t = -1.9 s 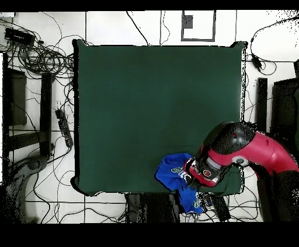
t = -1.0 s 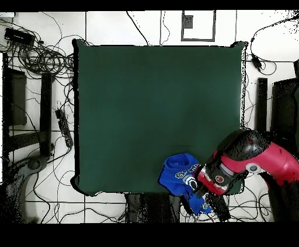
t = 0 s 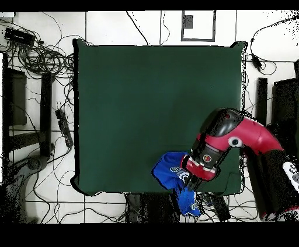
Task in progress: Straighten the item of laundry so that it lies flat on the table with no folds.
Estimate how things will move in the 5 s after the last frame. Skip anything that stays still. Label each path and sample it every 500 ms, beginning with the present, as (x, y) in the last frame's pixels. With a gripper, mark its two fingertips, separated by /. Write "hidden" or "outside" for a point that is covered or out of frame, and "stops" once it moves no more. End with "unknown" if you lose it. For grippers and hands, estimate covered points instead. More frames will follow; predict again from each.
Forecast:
blue printed T-shirt: (178, 179) (179, 165) (181, 155) (186, 149) (192, 141) (195, 140) (191, 134) (188, 130) (185, 130) (181, 133) (178, 135)
gripper: (187, 188)/(187, 188) (191, 169)/(191, 169) (193, 154)/(193, 154) (200, 150)/(200, 150) (207, 146)/(207, 146) (212, 140)/(212, 140) (207, 136)/(207, 136) (191, 126)/(191, 126) (170, 126)/(170, 126) (156, 138)/(156, 138) (151, 140)/(151, 141)

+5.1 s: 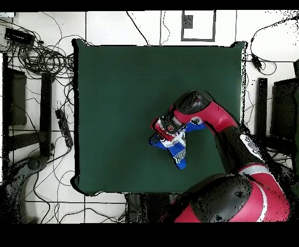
gripper: (151, 140)/(151, 140) (149, 139)/(156, 146) (155, 140)/(162, 146) (168, 128)/(176, 135) (191, 99)/(199, 105) (202, 71)/(211, 78) (197, 65)/(205, 72) (189, 71)/(197, 77) (178, 82)/(185, 88) (175, 95)/(183, 100) (182, 100)/(189, 105)

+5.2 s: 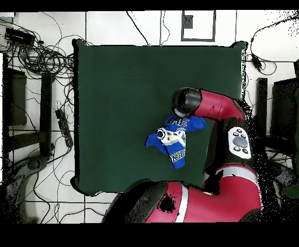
blue printed T-shirt: (176, 136) (176, 136) (175, 137) (174, 138) (173, 138) (172, 138) (173, 135) (177, 121) (182, 106) (183, 102) (178, 99)
gripper: (182, 103)/(189, 108) (177, 110)/(184, 116) (174, 115)/(181, 120) (172, 116)/(178, 122) (173, 116)/(174, 116) (174, 116)/(174, 116) (174, 115)/(174, 115) (182, 96)/(182, 96) (196, 79)/(196, 79) (191, 77)/(191, 77) (177, 75)/(177, 75)

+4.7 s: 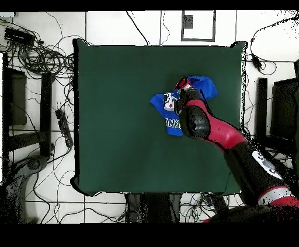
blue printed T-shirt: (182, 101) (175, 97) (160, 97) (131, 99) (118, 125) (120, 135) (127, 140) (130, 144) (112, 144) (89, 138) (77, 143)
gripper: (186, 76)/(186, 76) (174, 76)/(174, 76) (159, 85)/(159, 85) (133, 104)/(133, 104) (117, 128)/(117, 128) (116, 140)/(116, 140) (129, 146)/(129, 146) (124, 153)/(124, 153) (99, 153)/(99, 153) (73, 147)/(73, 147) (60, 153)/(60, 153)

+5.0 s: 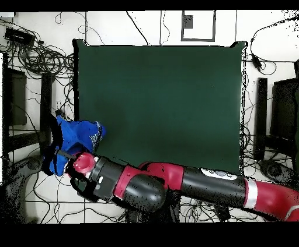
blue printed T-shirt: (75, 143) (94, 148) (107, 148) (111, 149) (113, 150) (120, 148) (133, 143) (148, 137) (158, 131) (162, 129) (162, 128)
gripper: (58, 151)/(58, 151) (85, 161)/(85, 161) (103, 165)/(103, 165) (113, 157)/(113, 157) (127, 149)/(127, 149) (146, 143)/(146, 143) (164, 135)/(164, 135) (188, 126)/(188, 126) (197, 116)/(197, 116) (194, 109)/(202, 112) (202, 107)/(211, 110)

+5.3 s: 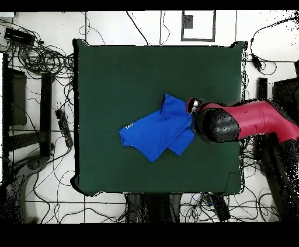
gripper: (193, 100)/(203, 103) (169, 101)/(179, 102) (157, 108)/(167, 109) (153, 117)/(161, 120) (165, 123)/(173, 127) (184, 125)/(192, 129) (190, 119)/(197, 125) (193, 108)/(200, 115) (184, 98)/(191, 105) (161, 98)/(168, 104) (152, 100)/(160, 106)

